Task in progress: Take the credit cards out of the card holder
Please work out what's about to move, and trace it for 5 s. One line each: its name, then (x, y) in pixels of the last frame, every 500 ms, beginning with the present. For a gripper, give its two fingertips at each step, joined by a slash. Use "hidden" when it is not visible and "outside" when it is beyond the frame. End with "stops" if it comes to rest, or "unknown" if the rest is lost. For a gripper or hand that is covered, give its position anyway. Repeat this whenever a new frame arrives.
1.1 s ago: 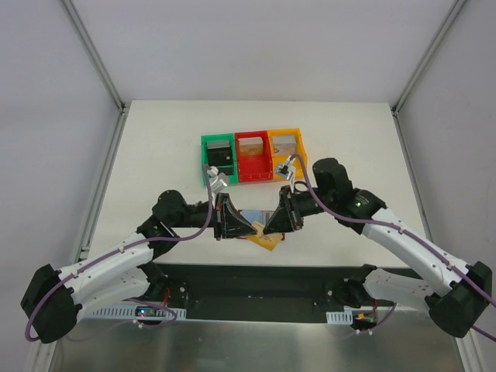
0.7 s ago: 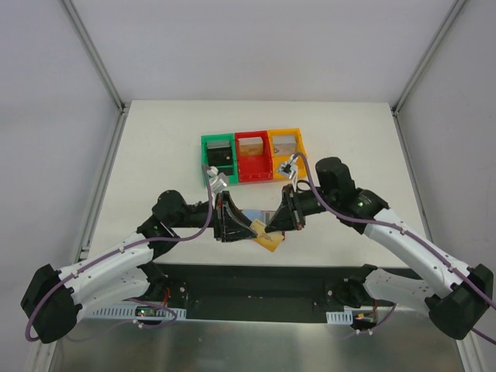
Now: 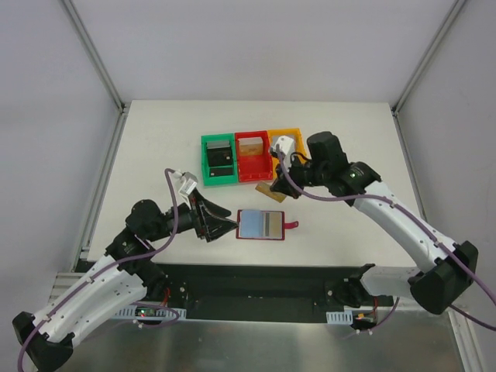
gold credit card: (270, 191) (260, 163) (252, 147) (250, 150) (250, 153) hidden hidden hidden hidden (250, 149) (250, 149)
robot's left gripper: (231, 211)/(238, 222) (228, 217)/(236, 226) (225, 218)/(234, 226) stops
robot's right gripper: (271, 188)/(271, 188) (261, 159)/(261, 159) (256, 146)/(256, 146) (254, 154)/(254, 154) (253, 157)/(253, 157) (251, 159)/(251, 159) (250, 155)/(250, 155) (250, 155)/(250, 152) (250, 152)/(250, 149) (249, 145)/(249, 141) (250, 141)/(250, 137)

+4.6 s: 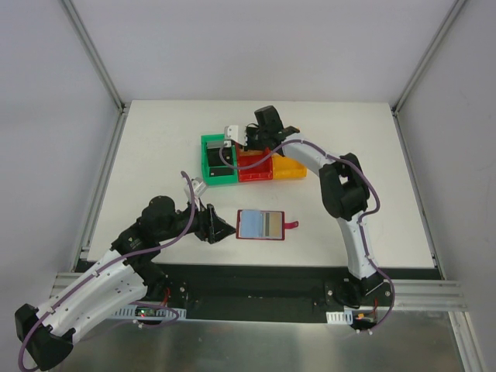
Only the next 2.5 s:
robot's left gripper: (226, 221)/(235, 228) (226, 221)/(235, 228) (220, 215)/(235, 223) (206, 204)/(229, 206) (186, 196)/(207, 188) (187, 201)/(207, 191)
robot's right gripper: (249, 143)/(249, 139) (250, 139)/(250, 135) (264, 120)/(271, 108) (287, 175)/(309, 159) (297, 211)/(319, 204) (306, 204)/(329, 205)

